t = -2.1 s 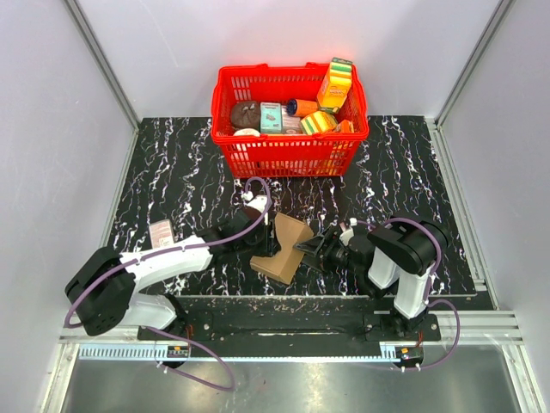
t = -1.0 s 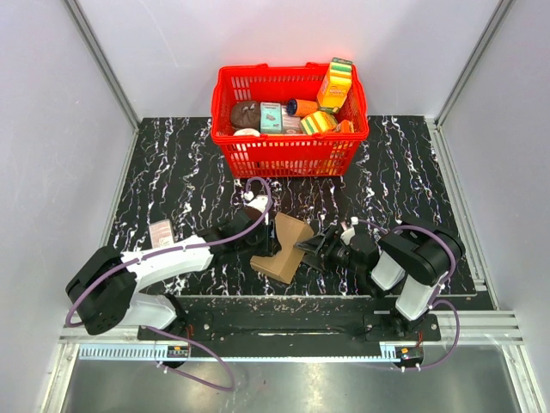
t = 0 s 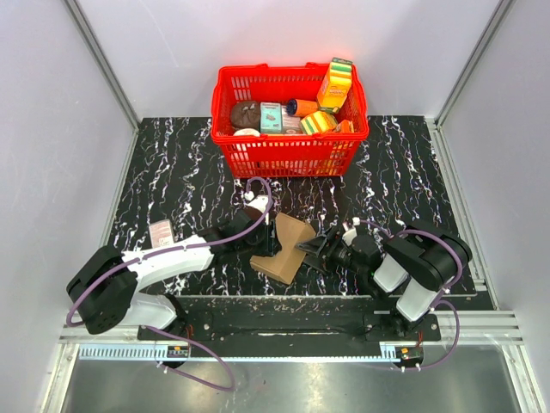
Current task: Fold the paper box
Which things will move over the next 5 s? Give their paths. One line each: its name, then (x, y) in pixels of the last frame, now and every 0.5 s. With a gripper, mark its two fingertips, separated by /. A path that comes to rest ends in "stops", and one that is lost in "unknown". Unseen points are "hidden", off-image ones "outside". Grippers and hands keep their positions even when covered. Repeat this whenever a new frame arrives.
robot's right gripper: (296, 245)/(301, 257) (301, 242)/(305, 253) (328, 207)/(331, 210) (328, 216)/(328, 216) (313, 219)/(313, 219) (312, 224)/(312, 224) (315, 231)/(315, 231) (315, 236)/(315, 236) (316, 244)/(316, 244) (315, 257)/(315, 257) (311, 270)/(311, 270)

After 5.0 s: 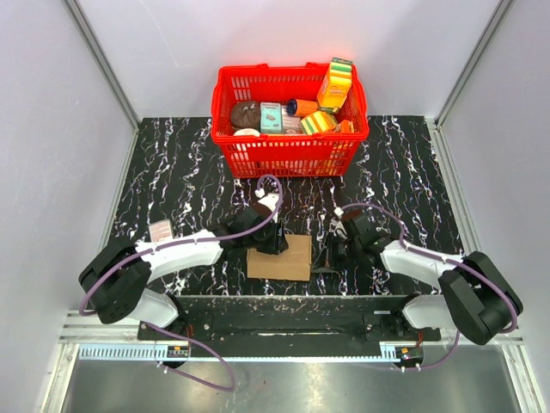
robot's right gripper: (311, 269)/(311, 269) (307, 275)/(307, 275) (302, 278)/(302, 278) (313, 266)/(313, 266) (319, 267)/(322, 268) (322, 271)/(325, 272) (322, 267)/(324, 268) (315, 270)/(318, 271) (312, 273)/(315, 275) (314, 273)/(317, 274) (323, 273)/(323, 273)

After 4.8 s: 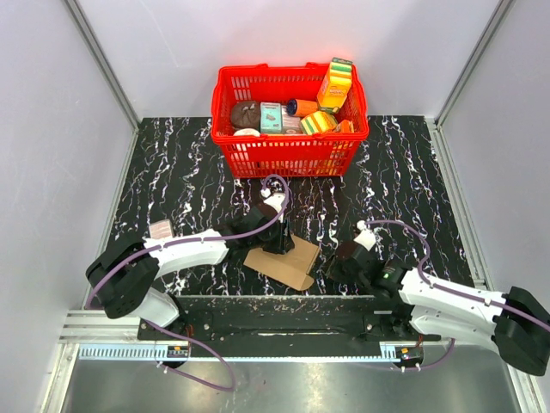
robot's left gripper: (287, 245)/(293, 246) (288, 244)/(293, 246) (288, 245)/(293, 246) (288, 245)/(293, 246) (288, 244)/(294, 246) (288, 244)/(294, 245) (288, 244)/(294, 245) (288, 244)/(294, 245) (289, 245)/(294, 246) (287, 248)/(293, 249) (274, 238)/(283, 241)
robot's right gripper: (322, 267)/(326, 269) (324, 278)/(324, 278) (312, 280)/(312, 280) (309, 282)/(309, 282) (306, 281)/(306, 281) (304, 281)/(304, 281) (301, 281)/(301, 281) (297, 280)/(297, 280) (300, 279)/(300, 279) (312, 276)/(314, 276) (315, 264)/(322, 266)

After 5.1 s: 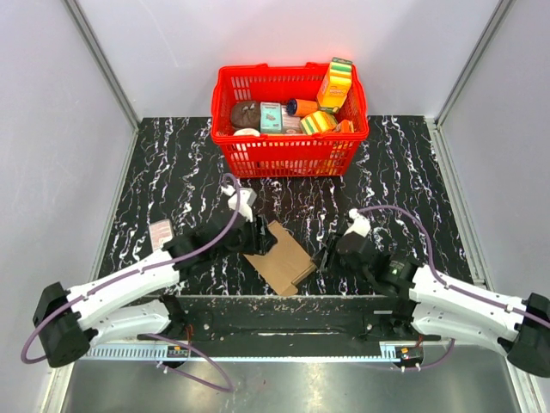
brown cardboard box: (279, 257) (279, 257) (279, 257) (278, 257) (278, 257) (278, 257) (284, 251) (290, 244) (294, 243) (298, 241) (298, 241)
robot's left gripper: (262, 238)/(275, 240) (237, 265)/(246, 263) (243, 276)/(252, 271) (246, 277)/(255, 271) (246, 278)/(256, 272) (246, 277)/(256, 272) (247, 274)/(257, 269) (247, 271)/(257, 266) (246, 271)/(257, 266) (240, 228)/(251, 223) (266, 202)/(266, 202)
robot's right gripper: (313, 259)/(323, 261) (312, 240)/(323, 241) (301, 239)/(311, 239) (302, 242)/(310, 241) (299, 245)/(308, 245) (300, 244)/(308, 245) (303, 242)/(310, 243) (311, 249)/(317, 250) (312, 250)/(319, 251) (332, 244)/(339, 247) (331, 268)/(331, 268)

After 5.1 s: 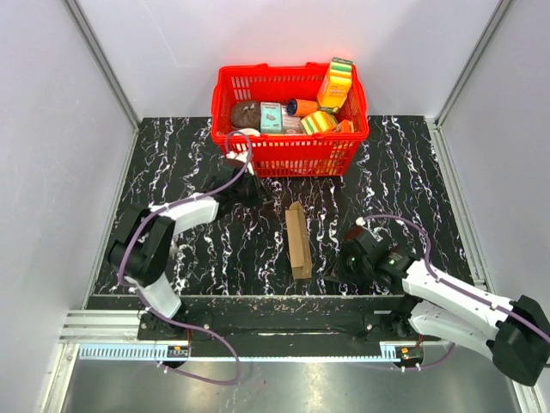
brown cardboard box: (298, 241) (298, 240) (293, 244) (291, 249) (290, 250) (290, 250) (290, 250) (291, 250) (295, 250) stops
robot's left gripper: (272, 199)/(272, 199) (293, 202)/(293, 202) (282, 214)/(282, 214) (267, 229)/(267, 229) (256, 241)/(256, 241) (254, 237)/(254, 237) (260, 233)/(260, 233) (260, 240)/(260, 240) (262, 244)/(262, 244) (261, 255)/(261, 255) (265, 263)/(265, 263)
robot's right gripper: (324, 276)/(324, 276) (307, 274)/(307, 274) (308, 276)/(308, 276) (316, 274)/(316, 274) (321, 268)/(321, 268) (325, 265)/(325, 265) (324, 265)/(324, 265) (323, 261)/(323, 261) (325, 262)/(325, 262) (327, 258)/(327, 258) (331, 251)/(331, 251)

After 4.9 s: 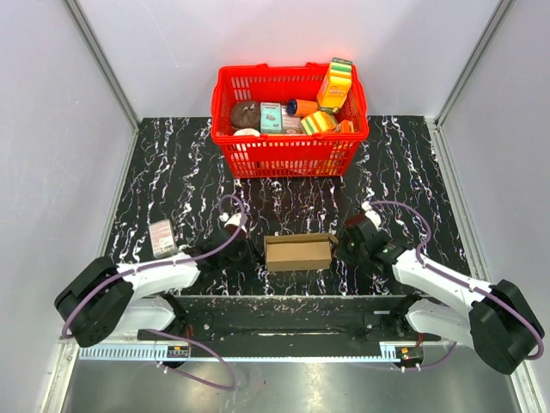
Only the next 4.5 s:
robot's left gripper: (265, 262)/(265, 262) (264, 264)/(264, 264) (256, 266)/(256, 266) (247, 238)/(247, 238) (241, 220)/(241, 220) (248, 209)/(248, 209) (249, 209)/(249, 209) (247, 209)/(247, 209) (247, 209)/(247, 209) (253, 211)/(253, 211)
robot's right gripper: (331, 252)/(331, 252) (336, 251)/(336, 252) (348, 257)/(350, 258) (352, 233)/(363, 237) (341, 224)/(352, 223) (335, 226)/(343, 222) (329, 233)/(337, 227) (329, 234)/(335, 230) (331, 234)/(333, 232) (331, 233)/(332, 233)

